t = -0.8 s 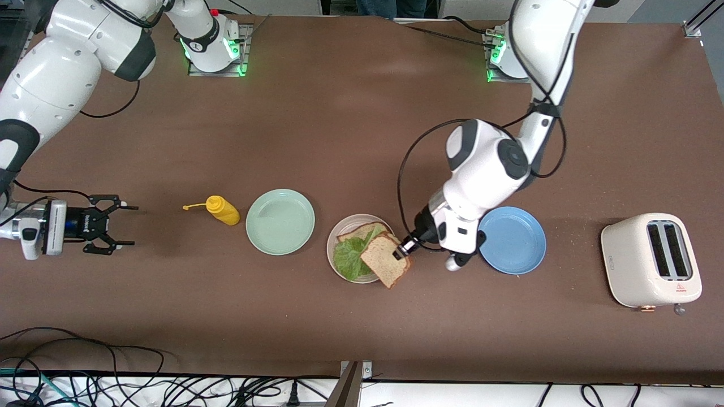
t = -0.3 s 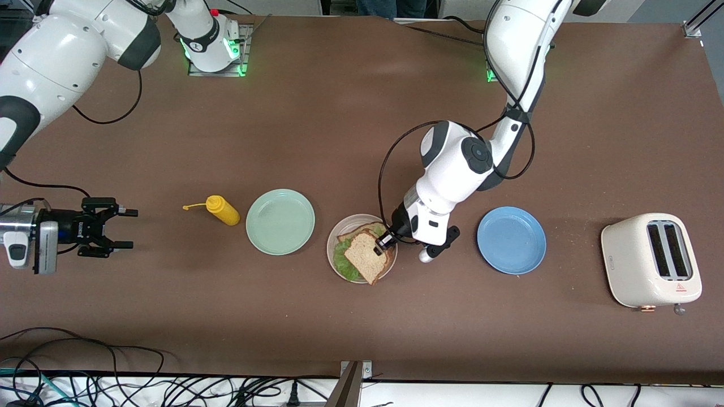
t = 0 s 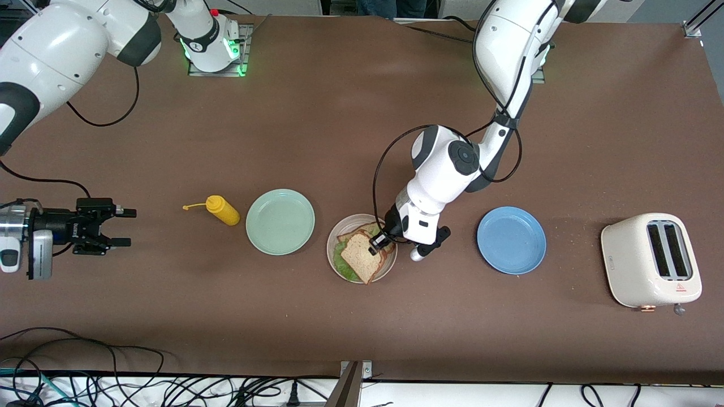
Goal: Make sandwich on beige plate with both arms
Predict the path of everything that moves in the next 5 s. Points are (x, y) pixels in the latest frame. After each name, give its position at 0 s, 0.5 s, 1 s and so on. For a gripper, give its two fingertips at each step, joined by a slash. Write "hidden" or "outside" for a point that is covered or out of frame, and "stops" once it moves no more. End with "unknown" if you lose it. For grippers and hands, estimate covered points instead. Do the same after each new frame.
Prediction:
robot's left gripper: (370, 251)/(372, 250) (366, 248)/(368, 246) (364, 253)/(376, 244) (367, 256)/(387, 242) (370, 254)/(390, 238) (374, 250)/(394, 234) (376, 245)/(397, 229) (384, 248)/(405, 230) (442, 251)/(466, 230) (520, 237)/(551, 219) (565, 212)/(606, 205)
robot's right gripper: (131, 241)/(137, 214) (121, 229)/(132, 203) (120, 215)/(139, 194) (82, 174)/(120, 162) (65, 141)/(107, 142) (63, 118)/(109, 119) (58, 126)/(103, 127) (53, 129)/(99, 130) (52, 129)/(98, 130) (59, 130)/(103, 130) (57, 131)/(101, 132)

